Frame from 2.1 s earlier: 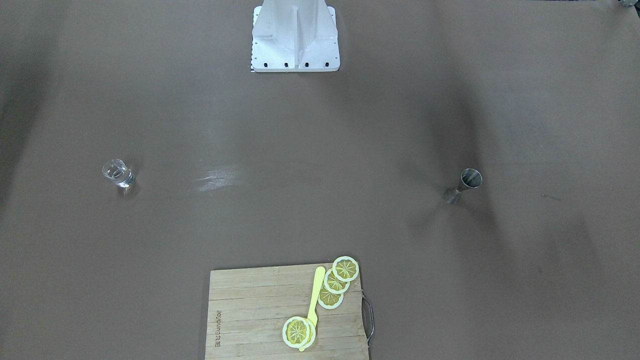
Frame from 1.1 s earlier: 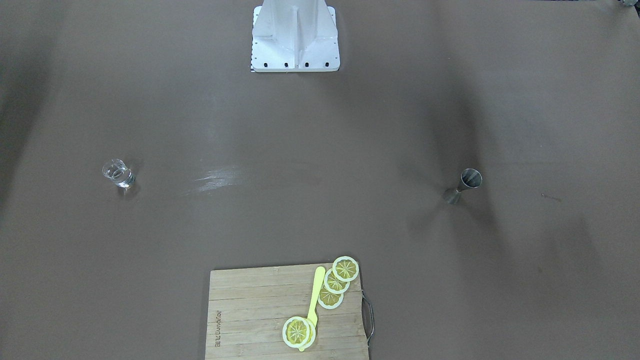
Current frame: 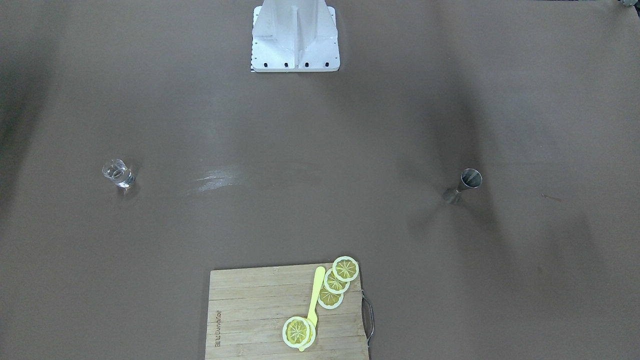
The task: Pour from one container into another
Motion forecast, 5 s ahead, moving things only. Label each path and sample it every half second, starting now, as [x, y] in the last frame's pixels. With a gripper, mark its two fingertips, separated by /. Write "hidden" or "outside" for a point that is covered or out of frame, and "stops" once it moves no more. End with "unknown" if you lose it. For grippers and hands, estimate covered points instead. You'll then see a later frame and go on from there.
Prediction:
robot's left gripper: outside outside outside outside outside outside [614, 116]/[591, 130] [523, 99]/[498, 115] [455, 106]/[429, 119] [458, 120]/[431, 132] [455, 133]/[427, 143]
robot's right gripper: outside outside outside [7, 166]/outside [27, 172]/outside [40, 162]/[2, 191] [66, 140]/[37, 171] [83, 130]/[60, 161] [88, 138]/[66, 168] [101, 144]/[78, 174] [105, 152]/[82, 182]

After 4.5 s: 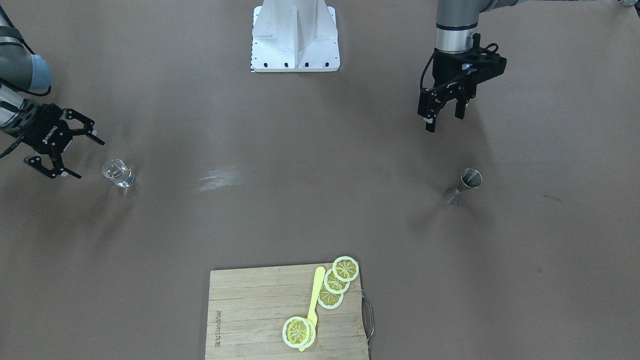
robot's left gripper: [458, 120]/[431, 132] [456, 133]/[427, 143] [454, 140]/[424, 148] [462, 148]/[431, 157] [465, 158]/[433, 168] [469, 164]/[439, 174] [476, 170]/[447, 181] [480, 175]/[451, 187] [478, 182]/[450, 195] stops
robot's right gripper: [101, 144]/[78, 174] [105, 152]/[82, 182] [111, 155]/[88, 184] [119, 157]/[96, 186] [124, 156]/[101, 185] [121, 152]/[99, 181] [117, 150]/[94, 178] [115, 151]/[92, 180] [116, 153]/[92, 182] [121, 156]/[97, 185] [122, 158]/[99, 187]

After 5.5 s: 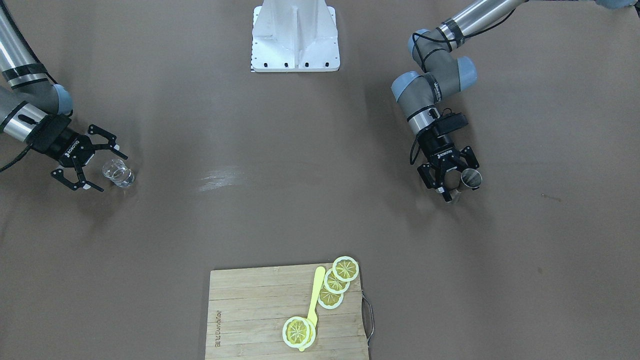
steel jigger: [463, 186] [463, 186] [462, 186] [462, 185] [455, 184] [434, 184] [414, 184] [375, 169] [336, 151] [318, 135] [314, 128]
robot's left gripper: [475, 190]/[450, 201] [475, 193]/[454, 203] [470, 197]/[460, 202] [468, 198]/[462, 201] [471, 197]/[463, 200] [453, 200]/[445, 202] [407, 198]/[398, 199] [362, 176]/[352, 176] [335, 165]/[326, 163] [311, 144]/[304, 140] [306, 138]/[299, 134]
robot's right gripper: [125, 160]/[102, 189] [127, 162]/[104, 191] [132, 162]/[108, 191] [132, 164]/[111, 190] [132, 167]/[114, 189] [131, 169]/[116, 188] [131, 169]/[116, 187] [131, 169]/[116, 187] [131, 171]/[118, 187] [131, 171]/[119, 186] [135, 168]/[122, 184]

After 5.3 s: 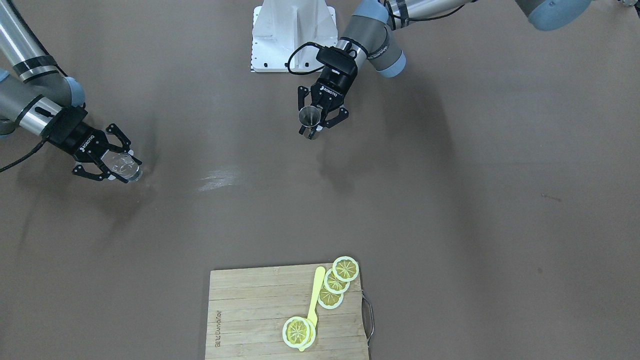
small clear glass cup: [125, 167] [125, 165] [126, 163] [127, 162] [128, 161] [122, 157] [114, 153] [132, 143] [157, 133] [181, 123] [197, 115]
steel jigger: [311, 123] [303, 120] [296, 117] [288, 113] [280, 108] [277, 113] [276, 117] stops
robot's left gripper: [308, 140]/[301, 136] [307, 139]/[300, 135] [296, 136]/[289, 131] [283, 133]/[277, 128] [271, 124]/[266, 118] [271, 130]/[265, 124] [271, 136]/[266, 130] stops
robot's right gripper: [141, 164]/[128, 180] [145, 158]/[133, 175] [141, 159]/[129, 176] [141, 159]/[129, 176] [144, 159]/[132, 176] [138, 154]/[127, 173] [129, 149]/[119, 169] [139, 139]/[129, 159] [166, 125]/[156, 145] [193, 124]/[185, 144] [212, 118]/[205, 137]

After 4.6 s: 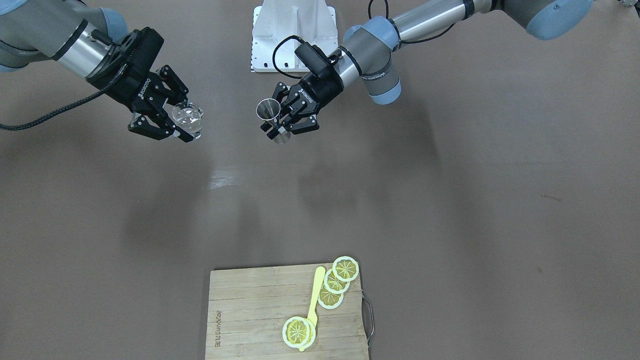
small clear glass cup: [188, 120] [200, 114] [212, 107] [223, 102] [230, 101] [236, 100] [240, 101] stops
robot's right gripper: [199, 122]/[190, 142] [217, 117]/[210, 136] [225, 110]/[219, 129] [230, 106]/[225, 125] [236, 105]/[232, 124] [243, 106]/[239, 124] [249, 108]/[245, 126] [250, 108]/[245, 127] [247, 109]/[242, 127] stops

